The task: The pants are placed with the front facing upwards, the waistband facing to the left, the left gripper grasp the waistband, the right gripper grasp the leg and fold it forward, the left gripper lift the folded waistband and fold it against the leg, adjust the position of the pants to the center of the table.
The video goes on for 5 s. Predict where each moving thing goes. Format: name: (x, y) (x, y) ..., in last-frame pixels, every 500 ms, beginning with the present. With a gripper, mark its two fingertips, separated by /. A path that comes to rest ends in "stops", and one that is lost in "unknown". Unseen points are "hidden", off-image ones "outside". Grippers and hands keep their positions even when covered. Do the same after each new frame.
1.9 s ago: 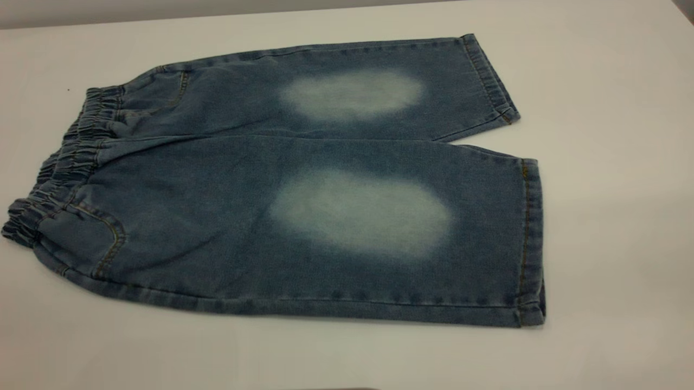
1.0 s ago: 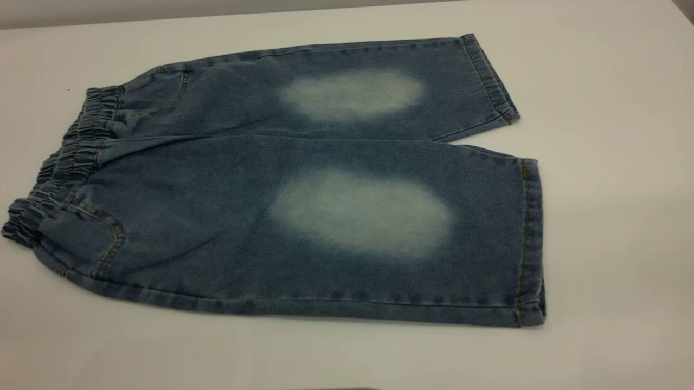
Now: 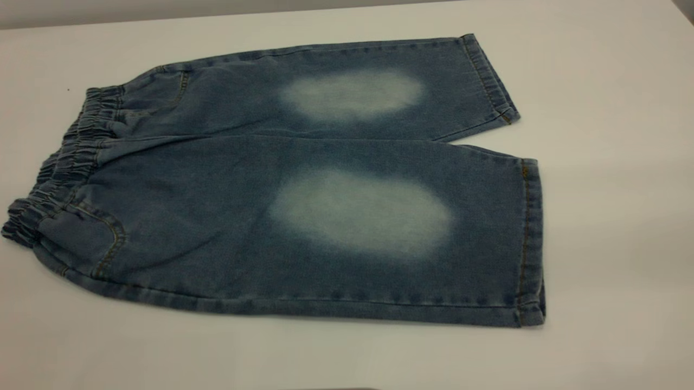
robot's left gripper: outside outside outside outside/(38, 208) outside/(56, 222) (35, 232)/(48, 227) (74, 185)/(82, 184) (87, 169)/(95, 168) stops
robot's right gripper: outside outside (655, 108)/outside (633, 88)/(682, 105) (633, 88)/(682, 105) (625, 95)/(673, 115) (574, 227)/(622, 252) (520, 283)/(562, 313) (506, 302)/(545, 334) (487, 298)/(522, 333) (484, 259)/(500, 274)

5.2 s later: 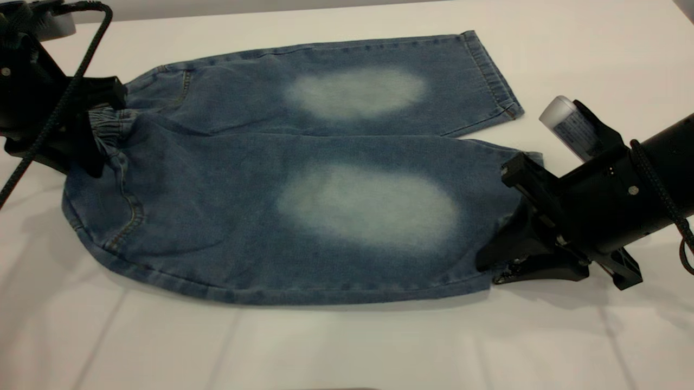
blue denim pants: (305, 174) (301, 162) (304, 117) (301, 92) (300, 89) stops
robot's left gripper: (90, 169)/(98, 168) (81, 157)/(89, 156) (84, 101)/(92, 98) (101, 27)/(107, 21) (140, 54)/(144, 48) (159, 56)/(162, 50) (140, 64)/(153, 38) (140, 38)/(175, 14) (65, 56)/(100, 27) (37, 117)/(71, 87) (85, 126)/(112, 93)
robot's right gripper: (490, 261)/(498, 268) (499, 216)/(501, 218) (508, 48)/(509, 51) (492, 8)/(493, 12) (475, 9)/(475, 12) (473, 11)/(473, 14) (474, 6)/(478, 27) outside/(460, 23) outside/(433, 29) outside/(426, 30) outside/(426, 30)

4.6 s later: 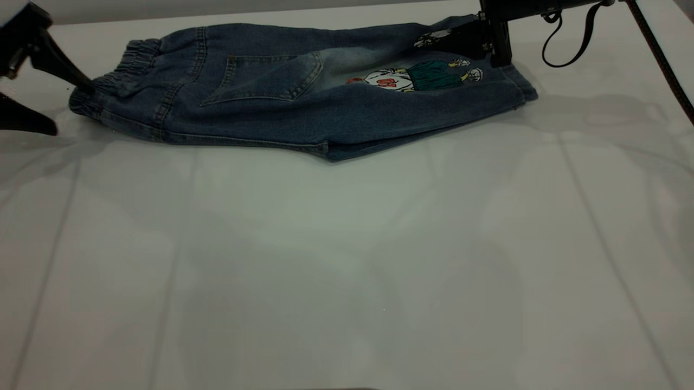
blue denim pants: (300, 85) (301, 85) (302, 85) (313, 81) (327, 78) (328, 87) (345, 94) (362, 96) (378, 97) (390, 98) (396, 99)
robot's left gripper: (51, 124)/(83, 93) (83, 123)/(110, 91) (102, 125)/(120, 96) (122, 88)/(126, 82) outside outside outside outside outside (422, 35)/(459, 28) outside
robot's right gripper: outside/(426, 30) outside/(426, 30) outside/(426, 30) outside/(383, 13) (292, 57)/(320, 83) (324, 67)/(354, 85) (331, 76)/(362, 90) outside outside outside outside

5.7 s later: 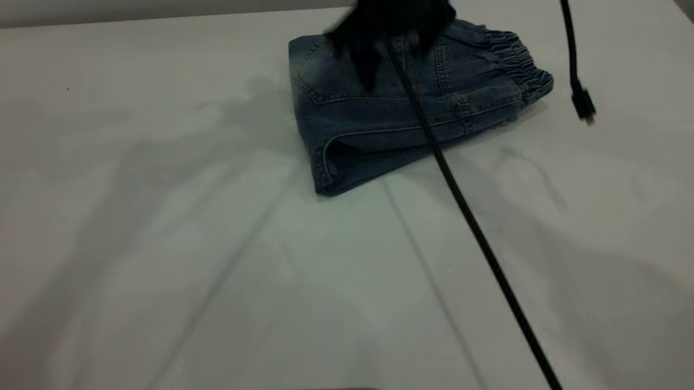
blue denim pants: (404, 100) (392, 116) (383, 124) stops
robot's right gripper: (383, 68)/(419, 51) (399, 131)/(437, 120) (361, 139)/(404, 141) outside outside outside outside outside stops

